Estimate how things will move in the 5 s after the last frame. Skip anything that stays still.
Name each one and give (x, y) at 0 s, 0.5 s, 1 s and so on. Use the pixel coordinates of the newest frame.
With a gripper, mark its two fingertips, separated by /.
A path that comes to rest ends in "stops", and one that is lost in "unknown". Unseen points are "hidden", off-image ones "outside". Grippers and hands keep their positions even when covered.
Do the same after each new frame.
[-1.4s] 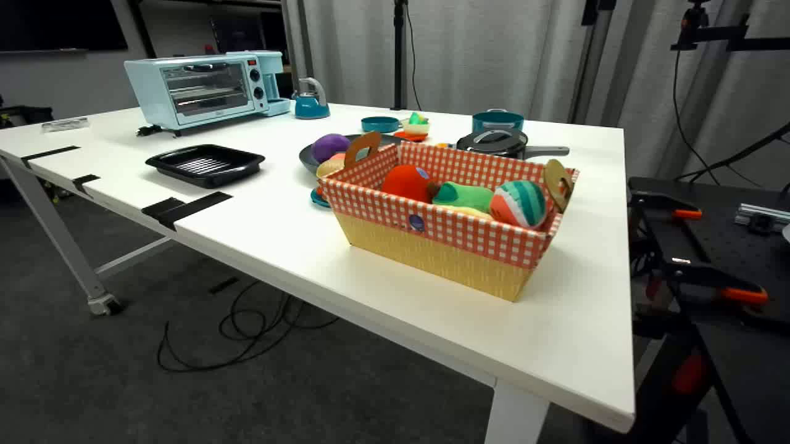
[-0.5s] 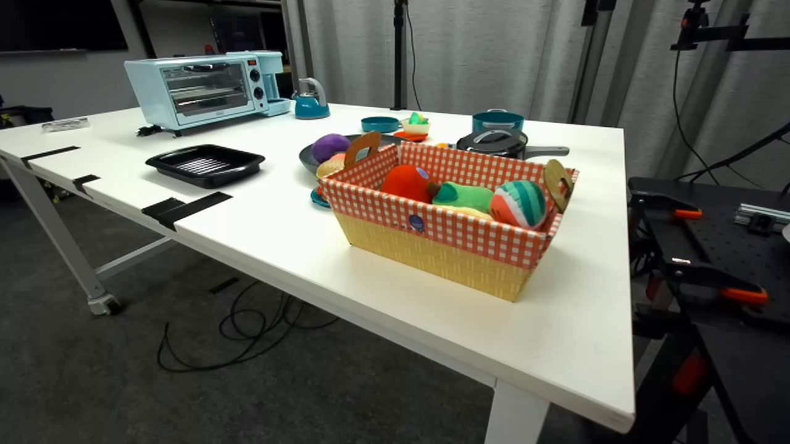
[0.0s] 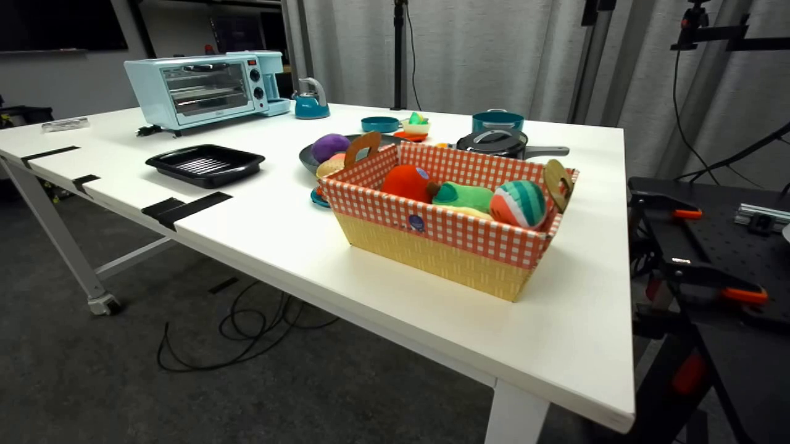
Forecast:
striped plush watermelon: (518, 206) (518, 206) (518, 206) (518, 206) (518, 206) (518, 206) (518, 206) (518, 206) (519, 204) (513, 202) (501, 199)
yellow plush toy: (459, 221) (459, 221) (459, 221) (459, 221) (459, 221) (459, 221) (459, 221) (459, 221) (459, 219) (454, 216) (444, 211)
gripper: (590, 26)/(607, 13) (590, 26)/(607, 13) (589, 35)/(605, 24) (573, 58)/(595, 55) (534, 78)/(559, 79) (486, 101)/(509, 107) (451, 126)/(479, 136) (436, 145)/(472, 159) (422, 152)/(456, 166) (399, 164)/(433, 179) (396, 163)/(425, 179)

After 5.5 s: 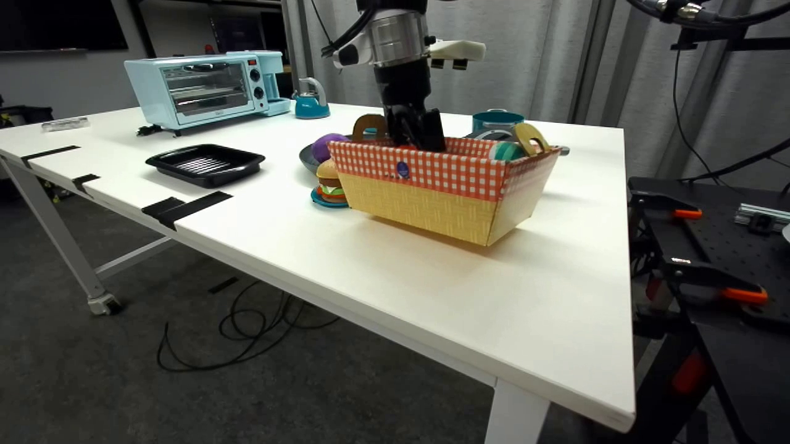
yellow basket with red checkered lining: (438, 186) (436, 192) (440, 197) (446, 201) stops
red plush apple: (405, 166) (406, 169) (413, 153) (424, 127) (407, 53) (380, 14) (367, 16) (361, 32) (359, 78) (360, 127) (361, 138)
green plush pear: (458, 179) (459, 184) (462, 179) (467, 169) (446, 103) (412, 61) (395, 62) (387, 75) (369, 135) (370, 147) hidden
striped plush watermelon: (507, 165) (501, 183) (505, 190) (515, 192) stops
yellow plush toy: hidden (444, 197) (451, 200) (462, 205) stops
gripper: (407, 164)/(431, 179) (409, 170)/(422, 179) (430, 184)/(436, 188) (449, 163)/(449, 163) (425, 78)/(425, 78) (393, 32)/(393, 32) (375, 39)/(375, 39) (371, 52)/(372, 55) (368, 50)/(372, 62) stops

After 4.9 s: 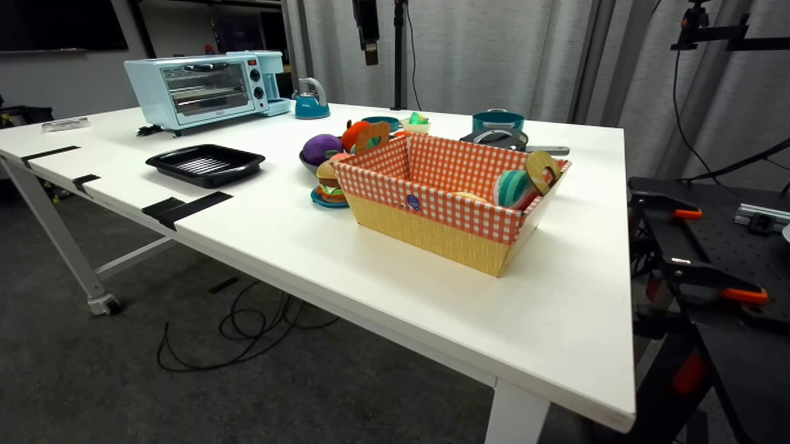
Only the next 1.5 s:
gripper: (367, 49)/(373, 63) (390, 50)/(389, 63) (439, 46)/(434, 57) (500, 59)/(500, 71)

